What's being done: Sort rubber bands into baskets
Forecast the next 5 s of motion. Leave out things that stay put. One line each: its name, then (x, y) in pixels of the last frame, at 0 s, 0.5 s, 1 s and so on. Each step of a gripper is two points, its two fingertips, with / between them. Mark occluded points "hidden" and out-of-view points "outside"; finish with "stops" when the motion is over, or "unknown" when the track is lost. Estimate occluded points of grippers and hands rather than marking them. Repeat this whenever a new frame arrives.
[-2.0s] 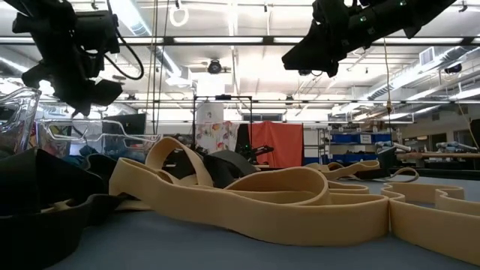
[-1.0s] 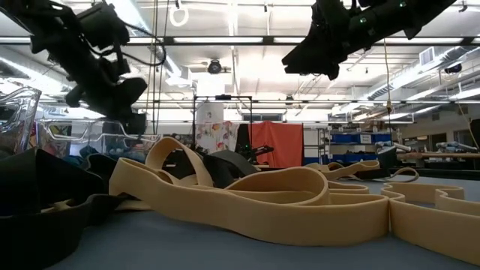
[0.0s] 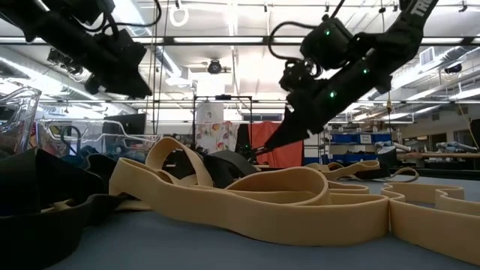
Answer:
black rubber band: hidden hidden hidden hidden hidden hidden hidden (243, 147) (223, 128) (215, 115) (165, 99)
robot's left gripper: (146, 96)/(153, 94) (173, 91)/(176, 86) (195, 97)/(197, 92) (212, 116)/(214, 113) (214, 126)/(216, 124) (216, 131)/(218, 129) (214, 131)/(217, 130) (220, 125)/(219, 126) (226, 109)/(224, 112) (225, 109)/(225, 110) (192, 99)/(192, 99)
robot's right gripper: (266, 147)/(270, 148) (266, 153)/(269, 154) (259, 143)/(263, 146) (257, 144)/(261, 146) (245, 177)/(249, 178) (242, 154)/(244, 155) (252, 180)/(255, 179) (231, 144)/(231, 145) (227, 101)/(227, 101) (230, 106)/(230, 107) (238, 121)/(241, 123)

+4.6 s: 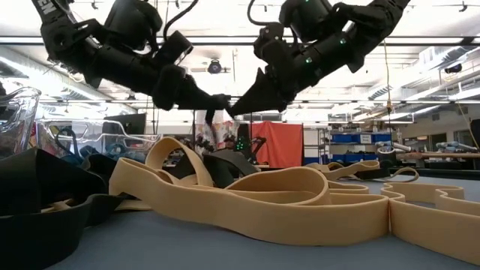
black rubber band: (215, 113) (152, 96) (90, 80) (37, 45) hidden hidden hidden hidden hidden hidden hidden
robot's left gripper: (224, 107)/(224, 107) (183, 93)/(183, 93) (128, 64)/(128, 64) (1, 46)/(0, 46) outside outside (66, 59)/(64, 49) (124, 110)/(122, 108) (126, 153)/(123, 152) (115, 179)/(112, 181) (115, 163)/(115, 163)
robot's right gripper: (233, 112)/(234, 113) (239, 121)/(241, 122) (235, 113)/(238, 114) (232, 109)/(235, 112) (230, 106)/(233, 109) (230, 106)/(233, 109) (233, 111)/(236, 114) (240, 121)/(242, 123) (241, 123)/(244, 125) stops

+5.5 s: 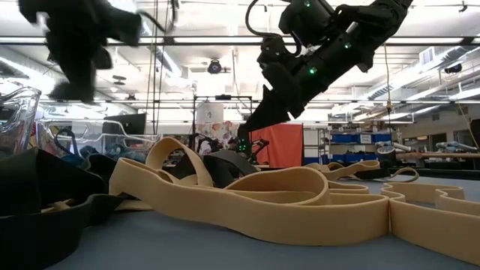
clear plastic basket: (13, 131) (13, 131) (13, 131) (15, 132) (25, 133) (24, 136) (20, 138) (17, 137) (13, 136) stops
robot's left gripper: (86, 103)/(85, 102) outside outside outside (58, 99)/(49, 98) (136, 90)/(128, 77) (66, 144)/(55, 142) (137, 122)/(133, 121) (188, 140)/(191, 140) (192, 165)/(197, 169) (183, 175)/(184, 175)
robot's right gripper: (246, 130)/(248, 130) (245, 130)/(247, 131) (245, 127)/(245, 128) (244, 128)/(249, 129) (244, 125)/(245, 127) (249, 132)/(250, 133) (252, 135)/(252, 136) (251, 135)/(252, 135) (251, 135)/(252, 136) (254, 138)/(255, 138) (256, 139)/(256, 140)

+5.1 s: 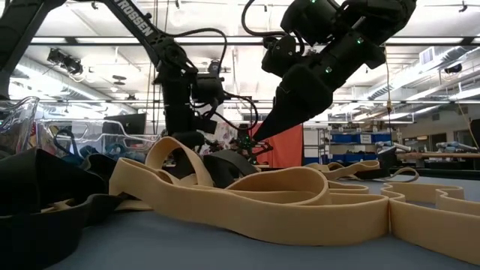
black rubber band: hidden (187, 118) (175, 100) (161, 80) (178, 94) (190, 100) (211, 79) (213, 73) (151, 74) (79, 63) (32, 77)
black rubber band: hidden (205, 149) (179, 134) (150, 117) (178, 139) (198, 143) (217, 120) hidden hidden hidden hidden
robot's left gripper: (183, 173)/(183, 173) (189, 124)/(189, 124) (169, 60)/(169, 60) (165, 71)/(165, 71) (180, 80)/(180, 80) (188, 82)/(189, 82) (217, 41)/(217, 41) (214, 75)/(214, 75) (189, 53)/(189, 53) (85, 40)/(85, 40) outside
robot's right gripper: (255, 139)/(256, 140) (262, 146)/(262, 146) (260, 144)/(260, 144) (258, 142)/(258, 142) (258, 142)/(259, 142) (259, 143)/(259, 143) (259, 143)/(260, 144) (262, 146)/(263, 146) stops

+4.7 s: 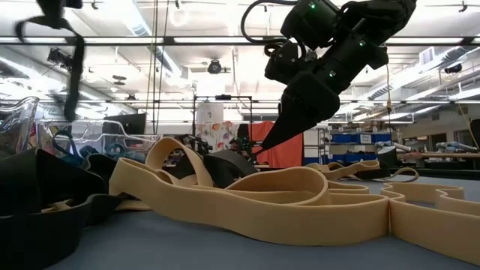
black rubber band: (56, 59) (17, 89) hidden hidden hidden hidden hidden hidden hidden hidden hidden
black rubber band: hidden hidden hidden hidden hidden hidden hidden hidden (173, 139) (90, 101) (37, 72)
robot's left gripper: (54, 27)/(53, 26) outside outside outside (78, 73)/(74, 61) (171, 125)/(174, 124) (192, 165)/(197, 168) (191, 181)/(192, 181) (169, 142)/(170, 143) (75, 71)/(75, 70) outside

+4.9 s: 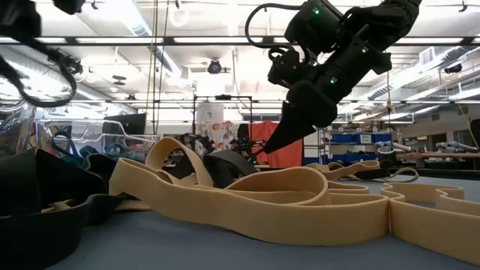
robot's left gripper: outside outside outside (26, 94)/(24, 87) (169, 107)/(174, 102) (192, 160)/(197, 160) (199, 174)/(204, 174) (201, 173)/(201, 173) (201, 160)/(203, 160) (200, 180)/(205, 180) (192, 163)/(192, 163)

